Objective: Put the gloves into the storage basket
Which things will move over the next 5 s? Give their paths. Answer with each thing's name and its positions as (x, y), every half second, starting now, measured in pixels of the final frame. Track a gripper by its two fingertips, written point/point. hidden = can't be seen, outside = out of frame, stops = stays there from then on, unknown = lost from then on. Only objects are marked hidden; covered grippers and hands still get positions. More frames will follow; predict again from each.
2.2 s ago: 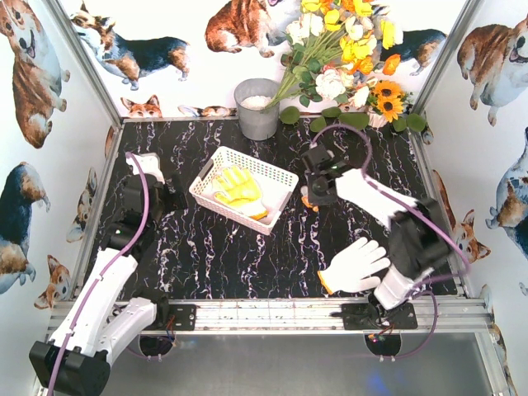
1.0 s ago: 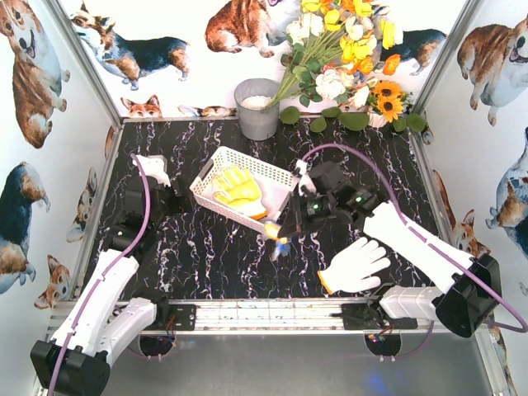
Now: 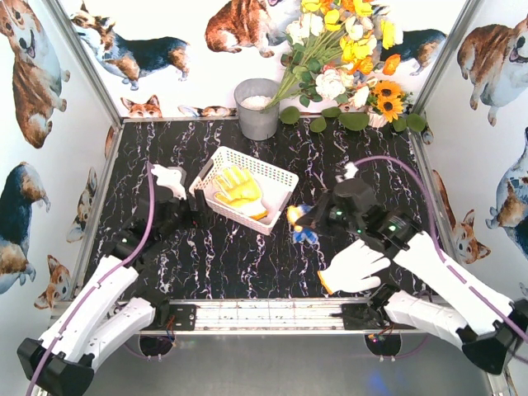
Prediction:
white glove with blue-dotted palm and orange cuff: (302, 224) (258, 246) (246, 258) (257, 260) (257, 260) (258, 261) (259, 261) (258, 261) (258, 261) (259, 261) (265, 266)
robot's left gripper: (187, 207)/(212, 208) (165, 198)/(194, 193) (210, 242)/(231, 239) (232, 254)/(247, 250) (236, 258)/(247, 254) (238, 254)/(243, 252) (246, 238)/(251, 238) (243, 229)/(252, 230) (241, 248)/(249, 248) (245, 250)/(253, 250) (248, 251)/(256, 251)
robot's right gripper: (297, 223)/(297, 223) (232, 245)/(232, 245) (266, 260)/(277, 266) (277, 243)/(299, 244) (276, 249)/(286, 250) (285, 263)/(285, 263) (282, 277)/(287, 278) (276, 266)/(284, 268) (272, 249)/(279, 252) (274, 258)/(274, 258) (284, 264)/(284, 264)

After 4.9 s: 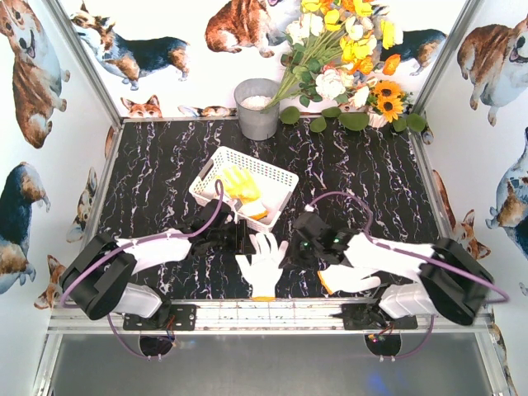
white glove with blue-dotted palm and orange cuff: (354, 267) (354, 267) (354, 267) (354, 267) (346, 262) (331, 252) (330, 252) (332, 253) (331, 253) (325, 252) (320, 251)
robot's left gripper: (248, 251)/(256, 251) (243, 247)/(255, 247) (199, 204)/(225, 202) (158, 199)/(186, 195) (159, 200)/(187, 196) (165, 199)/(193, 196) (171, 199)/(197, 197) (174, 198)/(199, 197) (178, 200)/(203, 199) (182, 201)/(206, 200) (186, 203)/(210, 202)
robot's right gripper: (281, 266)/(281, 266) (283, 262)/(288, 264) (317, 243)/(337, 250) (336, 250)/(351, 257) (336, 259)/(336, 259) (319, 222)/(319, 222) (337, 254)/(352, 267) (340, 252)/(357, 264) (339, 273)/(350, 280) (333, 276)/(346, 282) (330, 271)/(330, 271)

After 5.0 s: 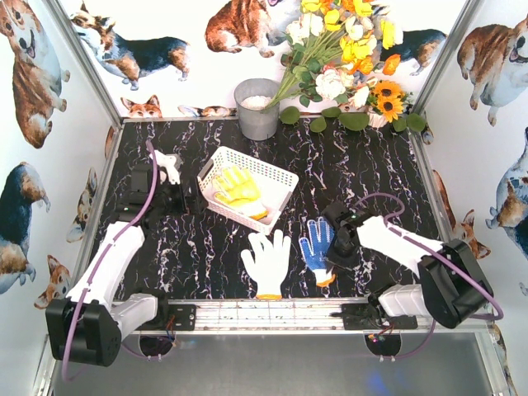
white glove with blue-dotted palm and orange cuff: (320, 252) (311, 243) (303, 235) (295, 232) (290, 231) hidden hidden hidden hidden (266, 247) (267, 263)
robot's left gripper: (185, 202)/(209, 202) (239, 224)/(260, 235) (270, 230)/(287, 254) (286, 227)/(299, 247) (286, 229)/(293, 240) (277, 233)/(277, 233) (254, 232)/(254, 232) (243, 233)/(243, 233) (246, 237)/(246, 237) (262, 264)/(263, 266) (249, 248)/(268, 261)
robot's right gripper: (330, 272)/(330, 272) (316, 251)/(316, 252) (305, 238)/(305, 238) (299, 233)/(299, 234) (293, 230)/(293, 231) (283, 231)/(284, 231) (262, 230)/(262, 231) (250, 233)/(250, 233) (253, 236)/(253, 236) (268, 259)/(268, 259) (271, 271)/(287, 276)

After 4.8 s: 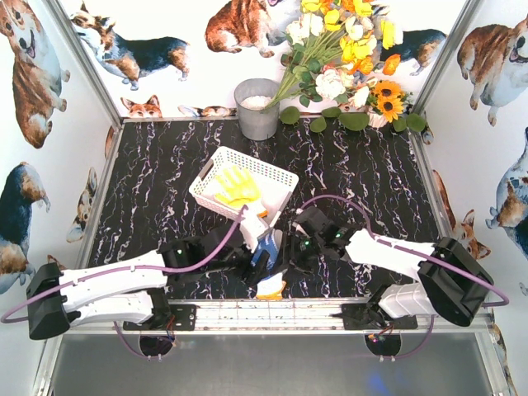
robot's left gripper: (256, 256)/(271, 271) (233, 244)/(250, 242) (245, 250)/(256, 246) (254, 249)/(260, 246) (257, 247)/(258, 247) (257, 243)/(257, 243) (258, 242)/(258, 242) (258, 244)/(258, 244) (259, 243)/(259, 243) (248, 232)/(254, 232) (265, 254)/(268, 255)
robot's right gripper: (271, 273)/(282, 277) (276, 251)/(293, 258) (270, 245)/(285, 252) (268, 260)/(282, 266) (274, 273)/(277, 275) (271, 276)/(272, 276) (272, 273)/(272, 274) (275, 280)/(275, 280) (274, 279)/(277, 281) (279, 262)/(289, 267) (278, 263)/(288, 268)

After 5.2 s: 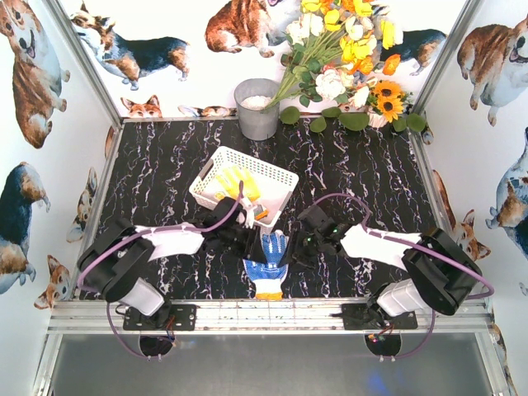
robot's left gripper: (265, 261)/(268, 261) (265, 273)/(268, 274) (261, 256)/(267, 258) (252, 240)/(260, 238) (253, 245)/(259, 243) (256, 244)/(257, 244) (256, 240)/(256, 240) (258, 237)/(258, 237) (256, 236)/(261, 234) (237, 226)/(254, 225) (249, 264)/(267, 265)
robot's right gripper: (280, 266)/(289, 270) (284, 279)/(288, 281) (283, 271)/(289, 273) (282, 254)/(288, 256) (281, 253)/(285, 255) (281, 253)/(281, 253) (281, 249)/(281, 249) (283, 246)/(283, 246) (284, 249)/(290, 253) (285, 249)/(298, 255) (282, 263)/(297, 265)

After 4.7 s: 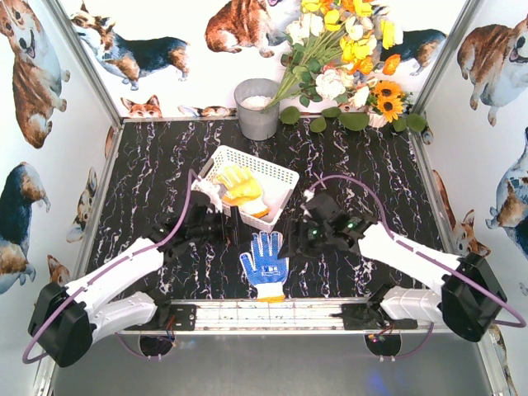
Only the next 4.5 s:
white glove with blue-dotted palm and orange cuff: (266, 266) (266, 266) (266, 266) (266, 266) (266, 266) (267, 266) (267, 265) (268, 264) (267, 257) (266, 253)
robot's left gripper: (237, 237)/(254, 237) (252, 270)/(269, 270) (252, 275)/(268, 273) (252, 285)/(265, 282) (258, 288)/(265, 287) (260, 285)/(269, 284) (249, 249)/(267, 258) (259, 255)/(273, 275) (260, 269)/(272, 295) (260, 266)/(272, 293)
robot's right gripper: (279, 257)/(293, 259) (282, 263)/(299, 266) (284, 278)/(301, 282) (275, 286)/(287, 290) (273, 288)/(277, 291) (276, 288)/(276, 288) (276, 282)/(276, 282) (275, 276)/(276, 277) (271, 267)/(272, 268) (270, 263)/(271, 263)

